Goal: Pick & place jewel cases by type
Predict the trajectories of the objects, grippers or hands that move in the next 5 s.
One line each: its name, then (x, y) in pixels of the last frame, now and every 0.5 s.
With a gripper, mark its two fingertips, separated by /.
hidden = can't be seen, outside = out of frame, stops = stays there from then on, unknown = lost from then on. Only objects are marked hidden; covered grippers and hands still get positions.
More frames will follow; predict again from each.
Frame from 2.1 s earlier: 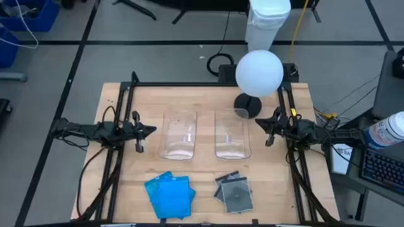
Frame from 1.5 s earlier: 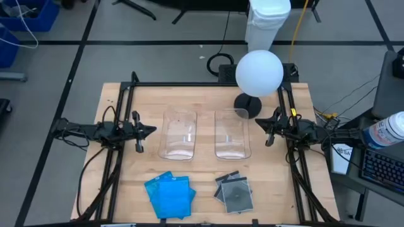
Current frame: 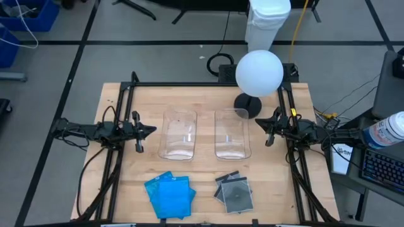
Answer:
robot's right gripper: (254, 121)/(254, 121) (254, 121)/(254, 121) (254, 121)/(254, 121) (254, 121)/(254, 121) (254, 121)/(254, 121) (254, 121)/(254, 121) (256, 119)/(256, 119) (246, 136)/(246, 134) (237, 171)/(237, 168) (265, 200)/(266, 197) (259, 198)/(261, 196)

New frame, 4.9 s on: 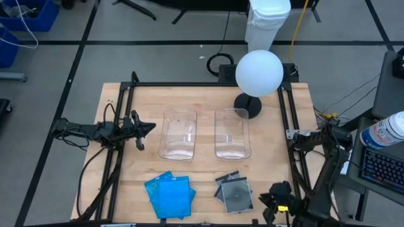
black jewel case: (237, 195) (237, 195) (237, 195) (237, 195) (237, 195) (237, 195) (235, 194) (233, 195) (233, 193) (229, 176) (228, 150)
black jewel case: (234, 193) (234, 193) (234, 193) (234, 193) (234, 193) (234, 193) (234, 191) (234, 185) stops
robot's right gripper: (260, 197)/(261, 195) (252, 207)/(257, 202) (250, 204)/(255, 199) (249, 206)/(254, 201) (247, 210)/(251, 205) (247, 205)/(250, 202) (246, 202)/(248, 200) (247, 205)/(248, 204) (247, 212)/(247, 211) (241, 204)/(241, 202) (245, 156)/(245, 154)

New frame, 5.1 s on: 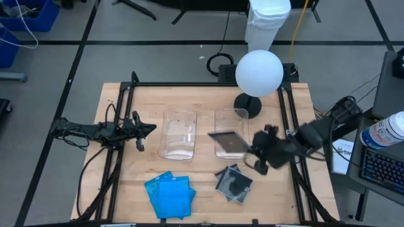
black jewel case: (229, 142) (234, 134) (232, 135) (231, 139) (229, 144) stops
robot's right gripper: (247, 149)/(248, 148) (252, 136)/(252, 135) (250, 132)/(250, 131) (248, 133)/(248, 132) (241, 138)/(241, 137) (242, 141)/(242, 139) (245, 138)/(245, 132) (246, 135)/(247, 131) (253, 169)/(253, 169) (231, 175)/(231, 175) (223, 171)/(223, 171)

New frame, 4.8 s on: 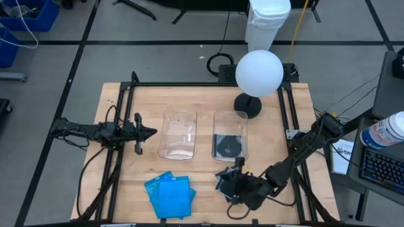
robot's left gripper: (158, 131)/(158, 132) (160, 137)/(160, 137) (162, 141)/(162, 142) (162, 145)/(162, 146) (170, 166)/(170, 167) (178, 191)/(178, 192) (177, 214)/(177, 222) (177, 215)/(174, 224) (158, 223)/outside (163, 217)/(161, 224) (167, 217)/(164, 224)
robot's right gripper: (220, 176)/(220, 176) (224, 168)/(224, 168) (238, 159)/(238, 159) (249, 157)/(249, 157) (254, 151)/(254, 151) (253, 147)/(253, 147) (253, 148)/(253, 148) (255, 153)/(255, 153) stops

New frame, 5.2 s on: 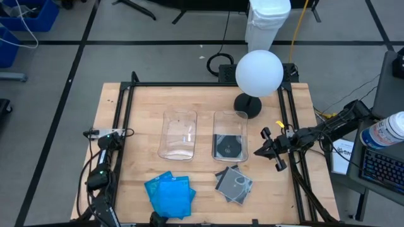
robot's left gripper: (168, 217)/(164, 224) (161, 216)/(159, 225) (156, 218)/outside (156, 220)/outside (165, 222)/outside (156, 221)/outside (156, 212)/(162, 219) (156, 212)/(164, 217) (154, 199)/(160, 209) (159, 195)/(159, 196) (154, 195)/(154, 196)
robot's right gripper: (253, 154)/(253, 154) (254, 154)/(254, 154) (255, 152)/(255, 152) (257, 151)/(257, 151) (257, 151)/(257, 151) (257, 151)/(257, 151) (257, 151)/(257, 151) (256, 151)/(256, 151) (250, 154)/(250, 154) (228, 178)/(228, 178) (208, 197)/(208, 196)

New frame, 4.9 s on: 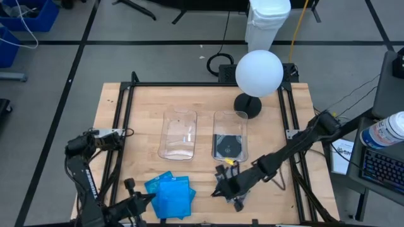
robot's left gripper: (155, 193)/(156, 194) (158, 212)/(158, 215) (160, 215)/(157, 225) (160, 220)/outside (160, 215)/(157, 223) (160, 216)/(156, 224) (162, 217)/(159, 222) (165, 214)/(162, 217) (168, 210)/(165, 215) (166, 212)/(166, 213) (165, 214)/(164, 214)
robot's right gripper: (210, 196)/(210, 196) (202, 195)/(199, 187) (195, 190)/(193, 185) (193, 184)/(192, 181) (192, 182)/(192, 179) (194, 178)/(194, 178) (189, 180)/(189, 180) (188, 180)/(188, 180) (188, 183)/(188, 183) stops

